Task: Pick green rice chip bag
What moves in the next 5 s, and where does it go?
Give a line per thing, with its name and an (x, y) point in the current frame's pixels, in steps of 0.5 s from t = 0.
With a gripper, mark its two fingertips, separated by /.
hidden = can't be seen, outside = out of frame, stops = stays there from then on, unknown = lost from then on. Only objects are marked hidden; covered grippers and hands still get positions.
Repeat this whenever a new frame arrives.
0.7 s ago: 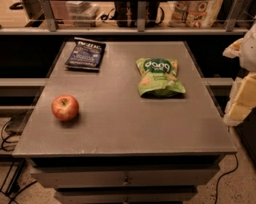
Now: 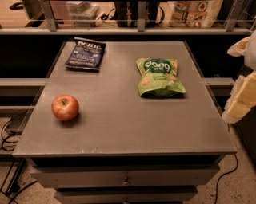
robot gripper: (226, 119)/(229, 52) (217, 113)/(226, 53) (207, 107)/(222, 55) (192, 104)/(213, 60) (178, 104)/(200, 66) (165, 102)/(190, 69) (159, 101)/(186, 71) (156, 101)/(183, 70) (150, 99)/(177, 68) (149, 98)/(174, 71) (152, 94)/(170, 73)

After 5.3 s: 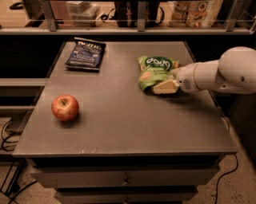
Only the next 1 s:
green rice chip bag: (158, 73) (158, 54) (157, 36)
robot gripper: (154, 90)/(168, 74) (156, 71)/(169, 55) (158, 51)/(170, 37)

